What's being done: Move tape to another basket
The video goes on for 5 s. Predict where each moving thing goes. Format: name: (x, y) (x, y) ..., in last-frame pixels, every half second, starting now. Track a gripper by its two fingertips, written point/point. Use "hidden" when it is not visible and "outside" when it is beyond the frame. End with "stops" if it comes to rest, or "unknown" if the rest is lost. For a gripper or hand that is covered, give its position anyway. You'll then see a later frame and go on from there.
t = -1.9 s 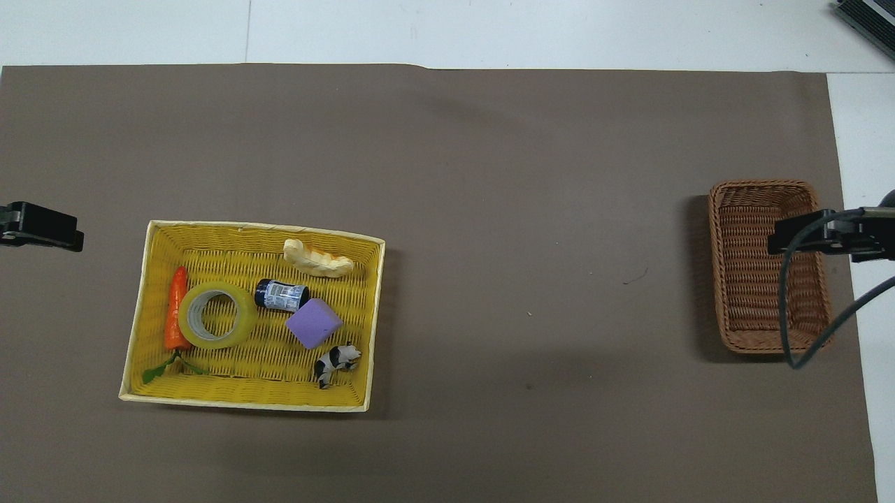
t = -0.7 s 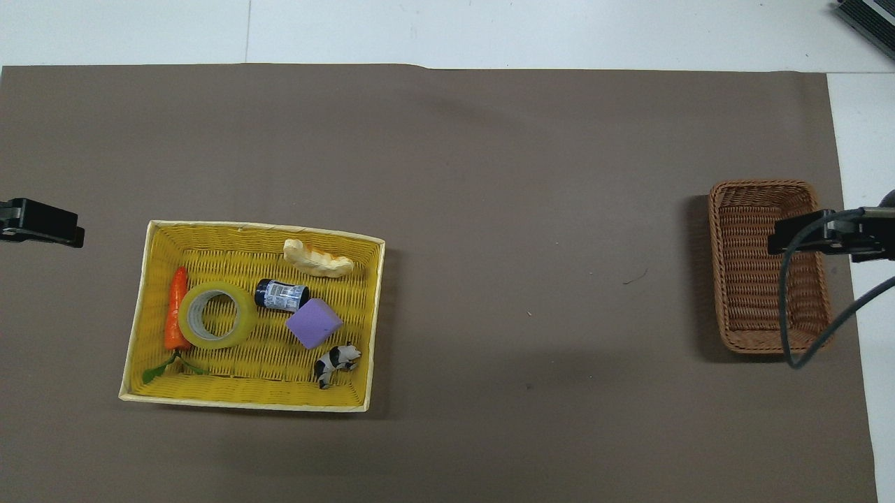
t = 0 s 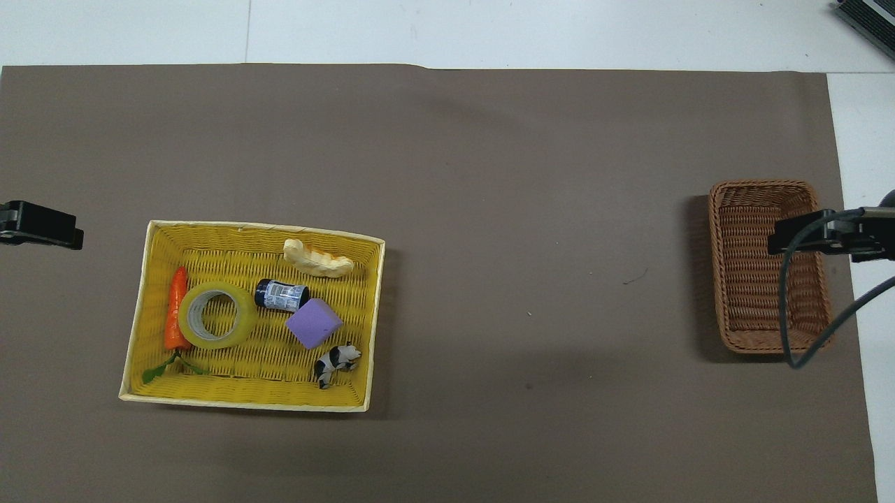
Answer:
yellow tape roll: (217, 314) (217, 314) (217, 314) (217, 314) (217, 314) (226, 313) (230, 323) (209, 305) (188, 294) (253, 287) (329, 279)
robot's left gripper: (72, 239)/outside (74, 231)/outside (103, 264)/(25, 268) (135, 288)/(66, 296) (183, 304)/(124, 305) (221, 323)/(186, 319) (219, 321)/(206, 319) (190, 302)/(182, 301) (166, 292)/(158, 291) (220, 284)/(212, 283) (301, 285)/(294, 286)
robot's right gripper: (853, 252)/(774, 244) (853, 252)/(774, 244) (853, 252)/(774, 244) (853, 252)/(774, 244) (853, 252)/(774, 244) (853, 252)/(774, 244) (853, 252)/(774, 244) (853, 252)/(774, 244) (861, 252)/(782, 244) (823, 247)/(749, 241) (702, 226)/(646, 217)

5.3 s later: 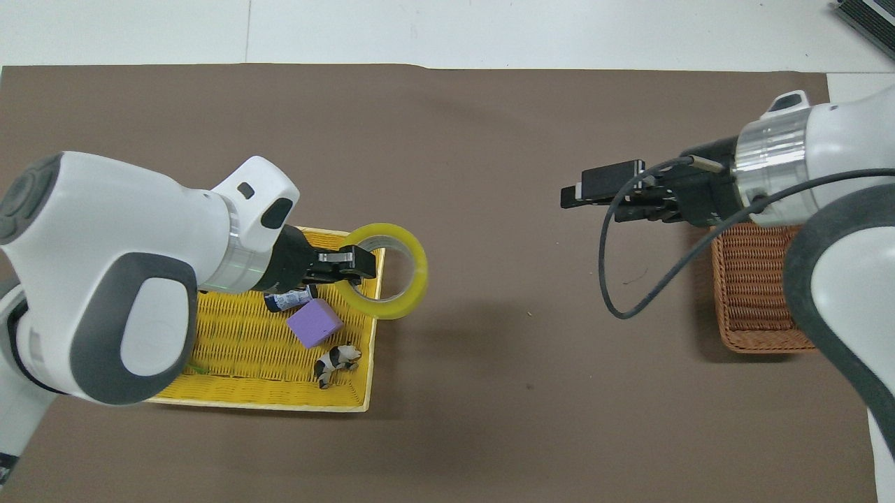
yellow tape roll: (382, 271) (444, 256) (465, 235) (480, 233) (489, 231) (518, 221) (600, 217) (726, 235) (767, 242) (773, 251) (771, 256)
robot's left gripper: (363, 275)/(355, 276) (423, 266)/(416, 269) (446, 246)/(439, 250) (458, 249)/(451, 253) (470, 236)/(451, 248) (480, 209)/(427, 249) (413, 203)/(363, 245) (287, 174)/(239, 210) (155, 186)/(97, 205) (100, 215)/(22, 213) (92, 240)/(11, 236)
robot's right gripper: (612, 212)/(563, 199) (537, 226)/(496, 209) (537, 250)/(497, 242) (527, 254)/(495, 251) (526, 252)/(502, 245) (545, 238)/(523, 230) (631, 232)/(612, 223) (761, 250)/(744, 239) (802, 254)/(789, 243) (803, 269)/(790, 261) (799, 265)/(786, 258)

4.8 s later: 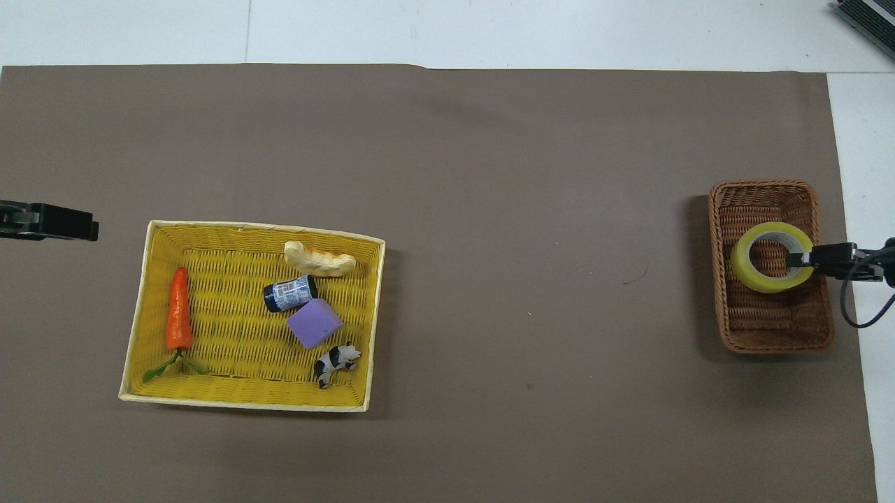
robot's left gripper: (89, 229)/(8, 227) (99, 254)/(17, 244) (91, 248)/(6, 242) (89, 249)/(5, 246) stops
robot's right gripper: (801, 267)/(788, 260) (789, 264)/(778, 258) (819, 250)/(795, 239) (853, 210)/(801, 206) (819, 220)/(756, 209) (822, 247)/(751, 229) (887, 274)/(805, 252) (838, 270)/(758, 255) (875, 274)/(796, 261) (883, 275)/(805, 266) (871, 279)/(792, 278)

